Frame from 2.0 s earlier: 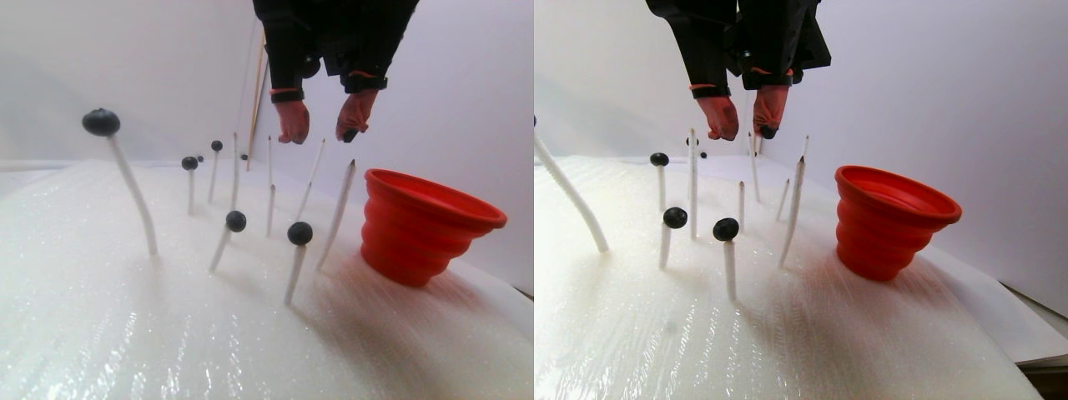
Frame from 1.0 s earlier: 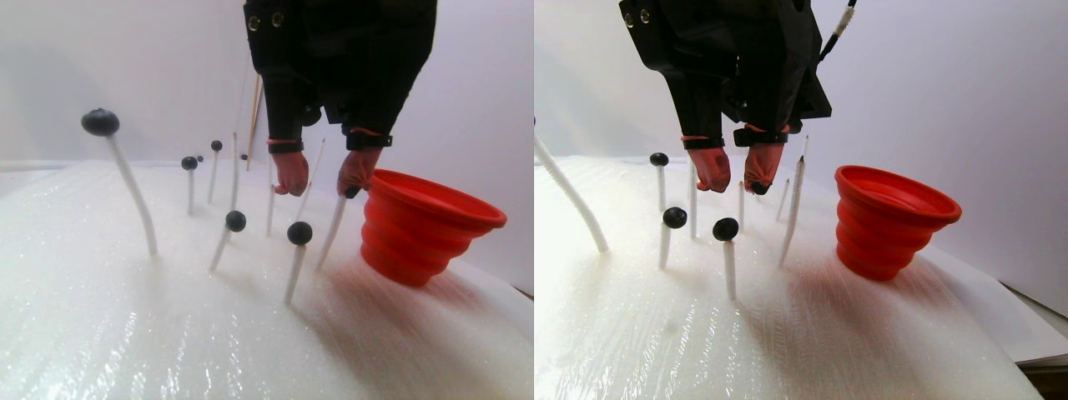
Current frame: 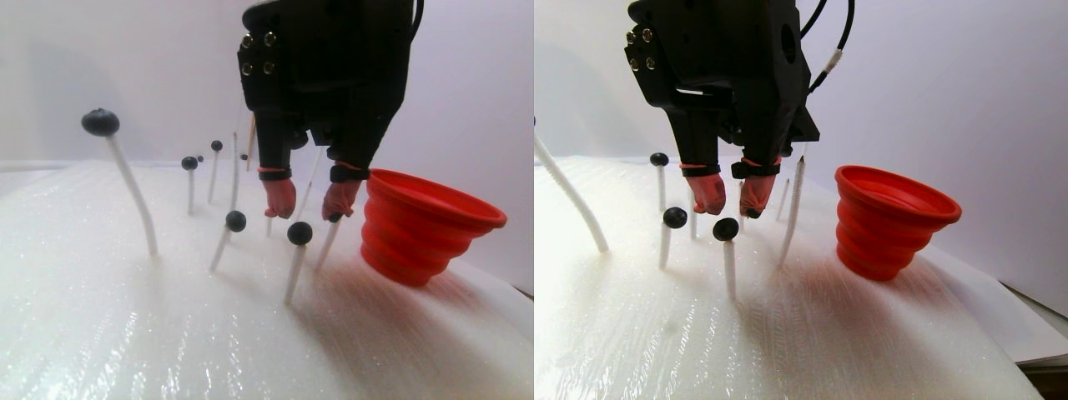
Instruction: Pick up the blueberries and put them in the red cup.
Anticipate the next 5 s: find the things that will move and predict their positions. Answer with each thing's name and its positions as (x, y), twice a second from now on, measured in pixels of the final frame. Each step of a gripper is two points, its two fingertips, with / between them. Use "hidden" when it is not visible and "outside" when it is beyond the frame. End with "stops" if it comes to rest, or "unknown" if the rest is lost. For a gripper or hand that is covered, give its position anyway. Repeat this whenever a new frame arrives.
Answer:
blueberry: (299, 233) (299, 233) (299, 233) (299, 233) (301, 237) (304, 242) (304, 242) (302, 216) (301, 190) (315, 164) (352, 137)
black gripper with red fingertips: (282, 215)/(334, 218) (275, 221)/(327, 224) (274, 230)/(325, 233) (275, 236)/(327, 239) (277, 241)/(327, 244) (280, 243)/(329, 247) (280, 243)/(329, 247) (281, 218)/(326, 221) (282, 193)/(322, 195) (297, 168)/(334, 169) (334, 142)/(369, 138)

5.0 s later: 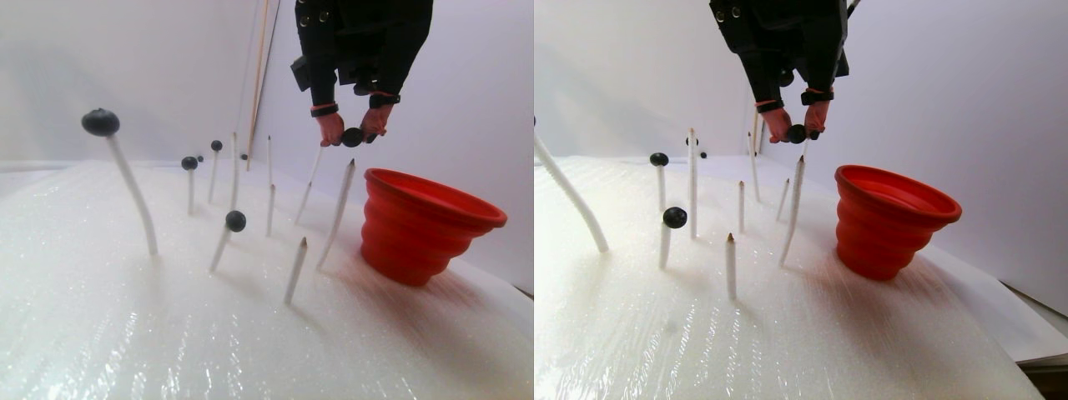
blueberry: (352, 137) (382, 132) (411, 132) (431, 137) hidden hidden hidden hidden hidden hidden hidden
black gripper with red fingertips: (334, 142)/(369, 138) (364, 138)/(399, 133) (392, 137)/(427, 130) (412, 142)/(446, 135) (407, 145)/(449, 137) (381, 142)/(422, 136) (350, 138)/(389, 134) (314, 133)/(352, 131) (287, 136)/(327, 135) (261, 143)/(302, 145) (245, 153)/(287, 155)

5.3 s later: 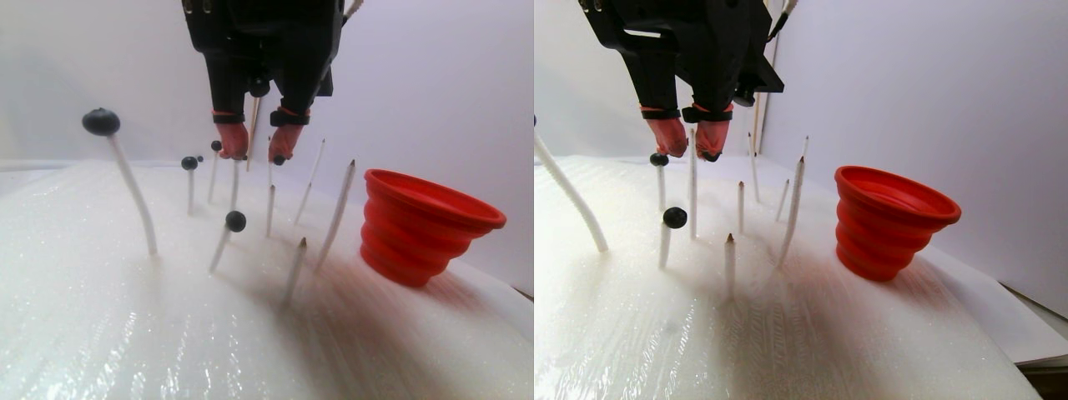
blueberry: (235, 220) (235, 220) (235, 220) (235, 220) (235, 220) (236, 221) (236, 222) (237, 223) (240, 223) (242, 203) (260, 182)
black gripper with red fingertips: (237, 158)/(279, 162) (231, 190)/(274, 196) (226, 200)/(270, 208) (222, 204)/(266, 213) (217, 208)/(262, 218) (219, 214)/(260, 224) (220, 221)/(259, 229) (222, 227)/(257, 235) (225, 224)/(259, 233) (228, 206)/(261, 213) (246, 186)/(279, 191)

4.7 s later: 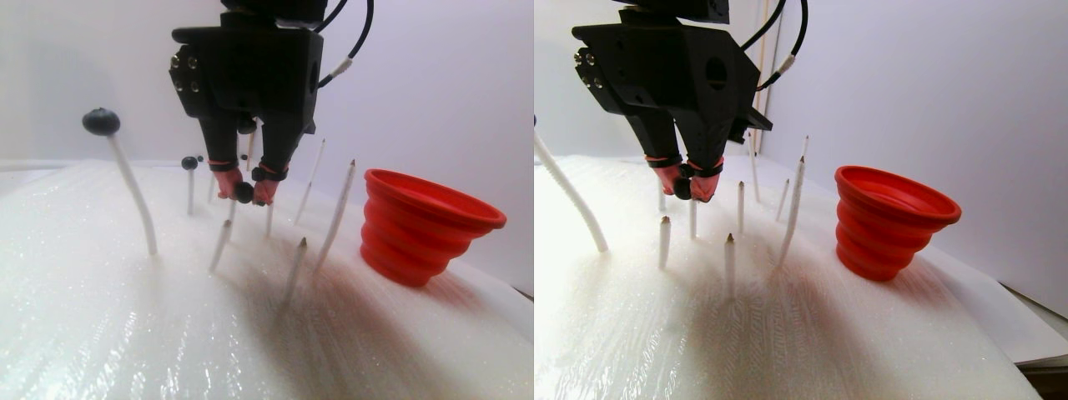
blueberry: (244, 192) (271, 176) (299, 161) (328, 149) (357, 137) (374, 130) hidden hidden hidden hidden hidden
black gripper with red fingertips: (230, 195)/(262, 202) (256, 180)/(290, 184) (283, 166)/(318, 167) (311, 155)/(346, 154) (340, 145)/(374, 141) (363, 138)/(398, 133) (378, 137)/(417, 132) (393, 137)/(435, 130) (379, 137)/(420, 131) (345, 134)/(381, 130) (308, 127)/(342, 124)

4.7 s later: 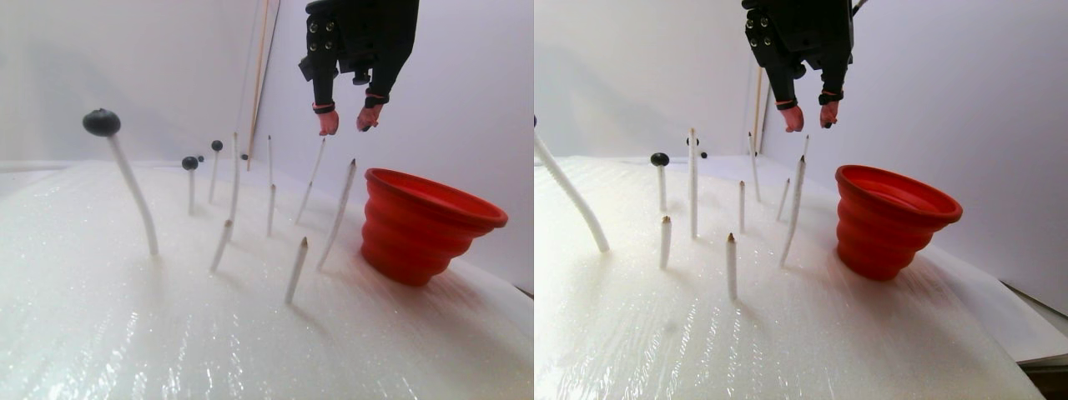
black gripper with red fingertips: (329, 132)/(364, 128) (294, 123)/(328, 121) (263, 116)/(298, 115) (241, 117)/(276, 117) (223, 123)/(257, 124) (213, 130)/(246, 132) (208, 132)/(242, 135) (203, 138)/(238, 139) (200, 142)/(235, 143) stops

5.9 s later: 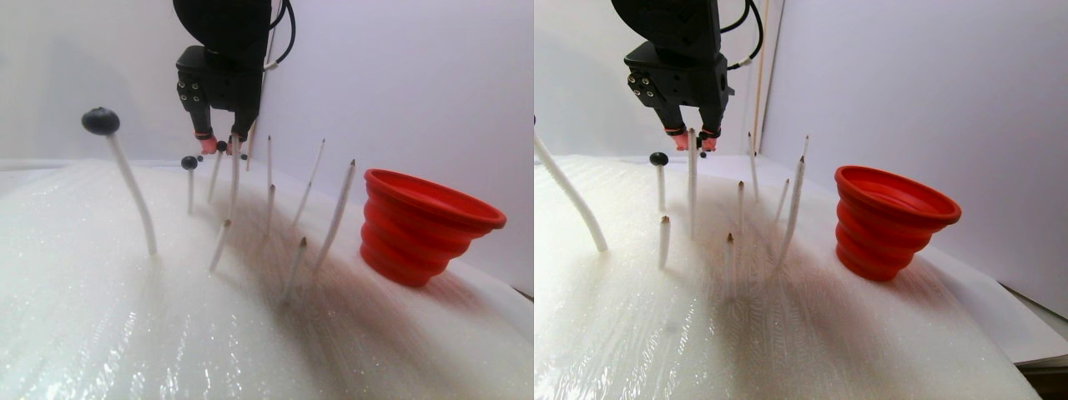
blueberry: (222, 145) (224, 135) (239, 134) (261, 123) (287, 115) (319, 111) (354, 111) (390, 112) (412, 113) hidden hidden
black gripper with red fingertips: (210, 150)/(235, 150) (211, 140)/(238, 142) (226, 139)/(251, 140) (248, 129)/(273, 129) (273, 123)/(298, 121) (305, 120)/(332, 117) (340, 122)/(368, 117) (375, 124)/(405, 118) (393, 125)/(425, 119) (386, 125)/(420, 119) (380, 125)/(415, 120)

